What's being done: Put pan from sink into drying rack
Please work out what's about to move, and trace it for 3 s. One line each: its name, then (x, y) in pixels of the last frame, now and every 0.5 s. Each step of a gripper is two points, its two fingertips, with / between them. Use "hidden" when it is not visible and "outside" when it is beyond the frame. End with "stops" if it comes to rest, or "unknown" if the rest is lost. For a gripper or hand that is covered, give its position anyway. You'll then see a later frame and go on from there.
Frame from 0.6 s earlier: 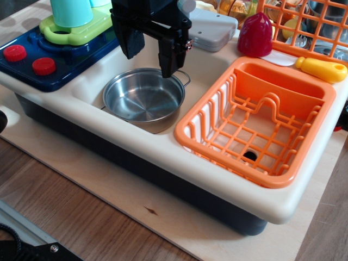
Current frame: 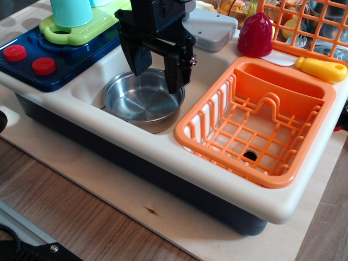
small steel pan: (144, 99) (144, 99) (143, 99) (140, 99) (145, 93) (161, 78) (178, 64)
black robot gripper: (138, 76)/(173, 94) (141, 101)/(175, 117) (146, 114)/(175, 127) (154, 110)/(169, 118) (167, 98)/(174, 104) (188, 75)/(195, 81) (209, 53)/(216, 58)

